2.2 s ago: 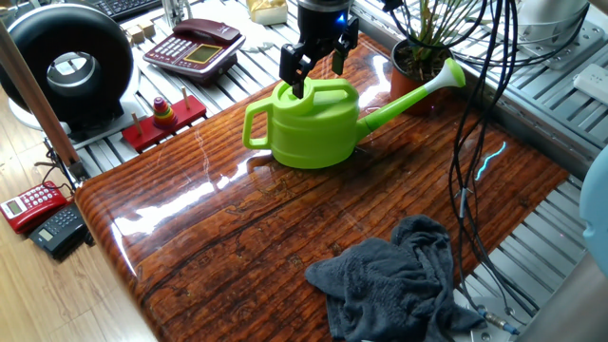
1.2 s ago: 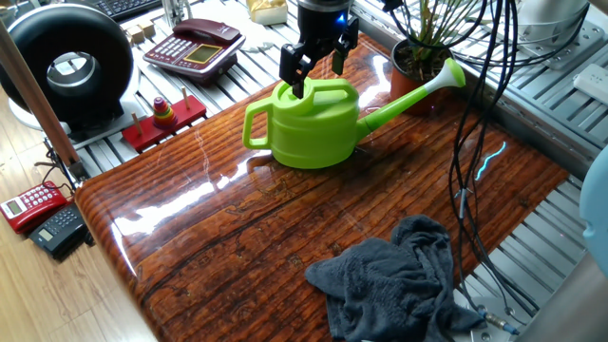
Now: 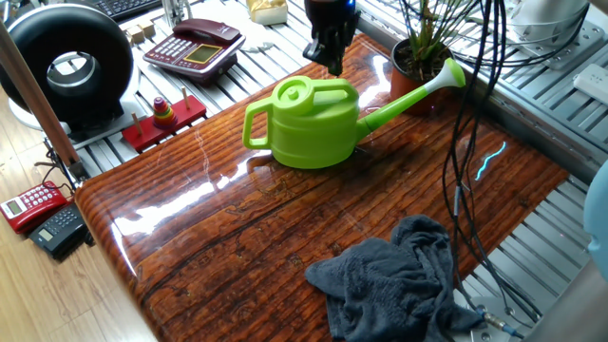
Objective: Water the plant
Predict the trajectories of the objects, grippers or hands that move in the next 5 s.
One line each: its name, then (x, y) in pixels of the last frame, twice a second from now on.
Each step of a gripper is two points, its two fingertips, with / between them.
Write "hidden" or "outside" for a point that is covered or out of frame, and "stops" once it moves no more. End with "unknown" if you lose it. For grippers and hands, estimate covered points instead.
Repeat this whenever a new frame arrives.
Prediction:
gripper: (332, 74)/(332, 74) (314, 66)/(315, 65) (310, 55)/(310, 55) (310, 64)/(309, 62) (319, 78)/(314, 69) (327, 86)/(319, 71) (328, 89)/(319, 72) (326, 91)/(318, 74) (326, 90)/(318, 74) (325, 91)/(317, 74) (321, 94)/(314, 80)

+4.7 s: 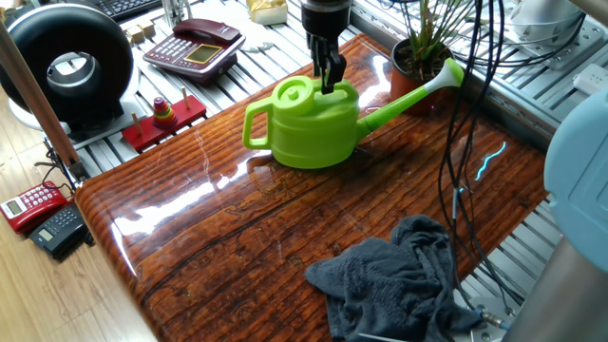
green watering can: (321, 121) (321, 120) (321, 120) (320, 120) (319, 121) (315, 122) (309, 121) (301, 117) (292, 113) (281, 113) (273, 112)
gripper: (324, 92)/(316, 75) (321, 95)/(314, 81) (319, 94)/(314, 84) (317, 91)/(315, 87) (316, 90)/(316, 90) (314, 90)/(314, 90) (308, 90)/(308, 90) (298, 86)/(298, 85) (290, 80)/(290, 80) (282, 77)/(282, 77) (272, 79)/(272, 78)

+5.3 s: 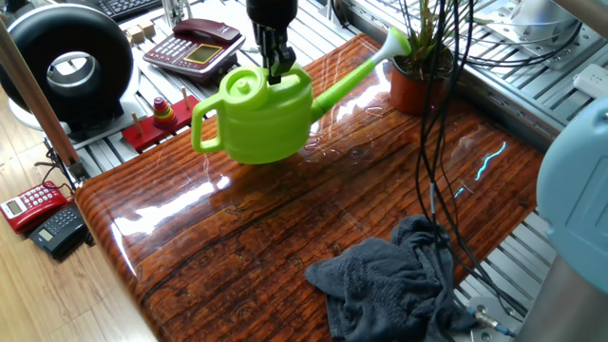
green watering can: (271, 111) (273, 112) (276, 113) (278, 114) (288, 111) (297, 108) (290, 110) (286, 110) (289, 105) (290, 101) (287, 98)
gripper: (269, 78)/(269, 77) (270, 76)/(269, 76) (269, 78)/(268, 78) (276, 80)/(276, 80) (286, 79)/(286, 78) (296, 74)/(296, 74) (292, 74)/(292, 74) (288, 74)/(288, 74) (295, 69)/(295, 68) (296, 64)/(296, 64) (295, 61)/(295, 61)

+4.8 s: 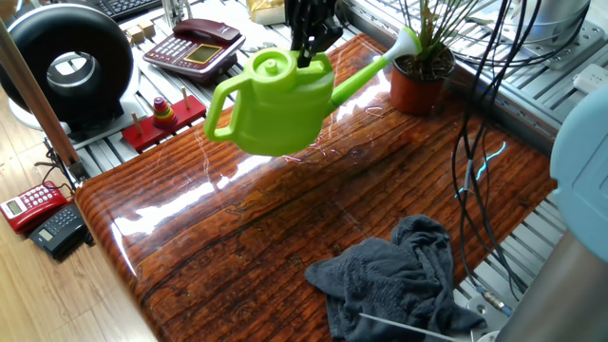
gripper: (296, 62)/(295, 62) (295, 59)/(295, 59) (294, 57)/(293, 56) (296, 53)/(296, 53) (297, 51)/(296, 50) (298, 50)/(298, 50) (300, 50)/(299, 50) (304, 51)/(303, 50) (308, 51)/(308, 51) stops

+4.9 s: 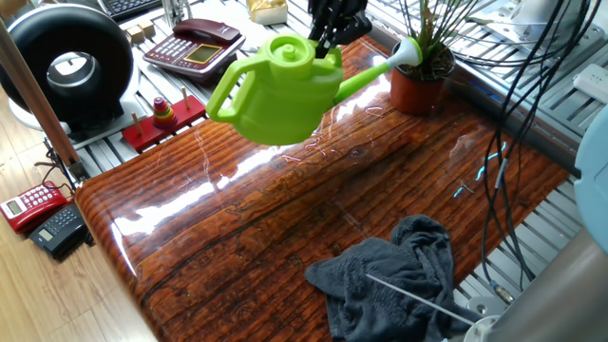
green watering can: (294, 88) (296, 89) (297, 90) (295, 89) (297, 89) (297, 88) (296, 85) (294, 81) (285, 75) (287, 79) (295, 88)
gripper: (311, 52)/(310, 51) (313, 53)/(313, 52) (312, 53)/(312, 53) (310, 53)/(309, 52) (312, 52)/(312, 52) (313, 52)/(313, 51) (310, 52)/(310, 51) (308, 45)/(308, 45) (305, 40)/(304, 40) (304, 43)/(304, 43) (314, 52)/(313, 52)

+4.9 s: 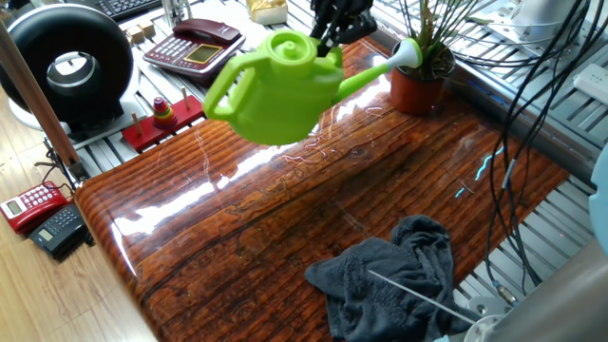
green watering can: (294, 86) (299, 93) (303, 91) (307, 89) (306, 85) (304, 82) (305, 79) (309, 76) (313, 73) stops
gripper: (311, 50)/(310, 50) (315, 55)/(315, 54) (319, 56)/(318, 55) (323, 51)/(323, 50) (326, 44)/(326, 44) (323, 41)/(323, 41) (321, 38)/(321, 37) (326, 35)/(326, 35) (331, 32)/(331, 31) (333, 30)/(333, 29) (336, 29)/(335, 28)

